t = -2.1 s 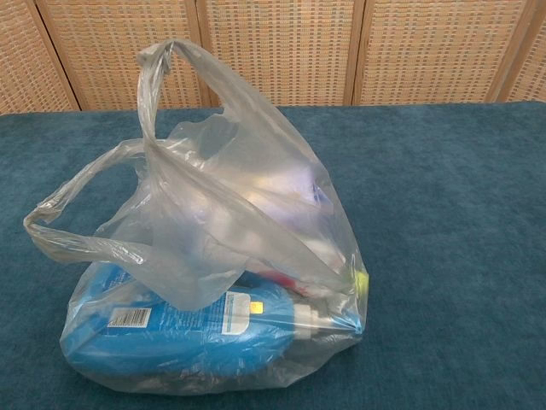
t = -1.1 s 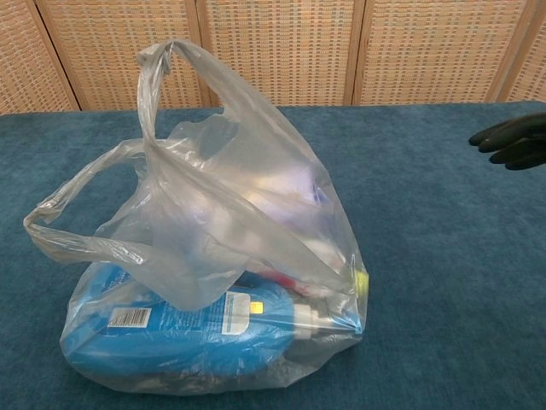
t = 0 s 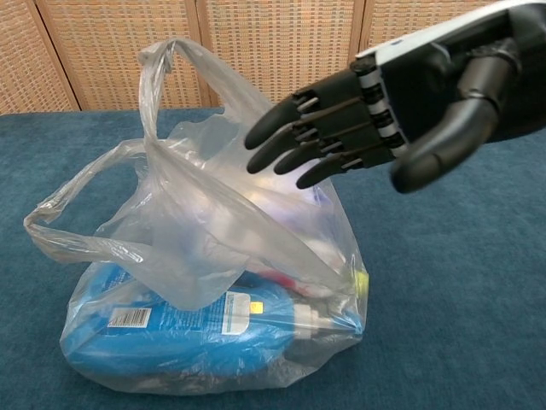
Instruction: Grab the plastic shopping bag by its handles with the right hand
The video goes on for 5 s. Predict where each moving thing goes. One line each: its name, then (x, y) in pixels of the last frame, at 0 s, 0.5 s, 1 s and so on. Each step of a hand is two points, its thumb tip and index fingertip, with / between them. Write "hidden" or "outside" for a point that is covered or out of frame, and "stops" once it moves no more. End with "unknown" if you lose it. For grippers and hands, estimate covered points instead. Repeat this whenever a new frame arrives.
translucent plastic shopping bag with groceries: (217, 254) (217, 253) (217, 251) (217, 249) (217, 248) (217, 240) (217, 237) (219, 236) (219, 235) stops
right robot hand: (398, 181)/(247, 143) (246, 115)/(162, 118) (172, 44)/(112, 72) (185, 0)/(116, 29) (222, 0)/(163, 1) (282, 0)/(238, 0) (287, 0)/(248, 5) (281, 0)/(244, 16) (270, 0)/(236, 25) (260, 0)/(229, 32) (254, 0)/(226, 37)
left robot hand: outside outside outside outside outside (0, 145)/(13, 24) (31, 199)/(118, 88) (87, 188)/(147, 118) (119, 171)/(148, 126) (133, 154)/(155, 114) (162, 79)/(156, 56)

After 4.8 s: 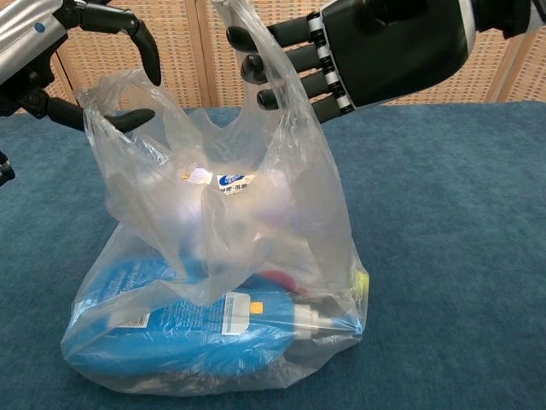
translucent plastic shopping bag with groceries: (220, 232) (218, 230) (210, 225) (205, 223) (204, 225) (202, 227) (202, 229) (204, 232) stops
right robot hand: (258, 0)/(229, 34) (247, 0)/(221, 40) (234, 0)/(211, 15) (220, 0)/(201, 10) (199, 1)/(190, 40) (167, 6)/(166, 50) (176, 2)/(148, 38) (183, 0)/(138, 30) (181, 0)/(121, 21) (183, 0)/(119, 15) (186, 0)/(125, 13)
left robot hand: (154, 113)/(158, 84) (174, 29)/(154, 15) outside outside outside outside outside outside outside outside outside

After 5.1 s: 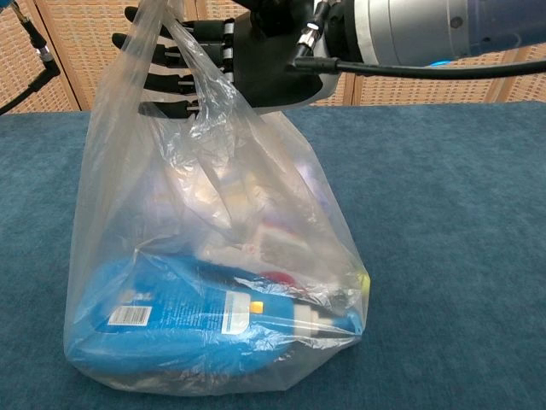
translucent plastic shopping bag with groceries: (206, 231) (209, 230) (212, 232) (214, 234) (215, 235) (215, 235) (213, 231) (214, 231) (215, 231) (216, 234) (220, 227)
right robot hand: (186, 0)/(126, 12) (188, 0)/(122, 0) (183, 0)/(109, 0) (183, 0)/(108, 0) (190, 0)/(126, 2) (203, 0)/(156, 0) (209, 0)/(175, 8) (204, 0)/(184, 10) (198, 0)/(186, 11) (200, 0)/(173, 8) (214, 0)/(184, 2)

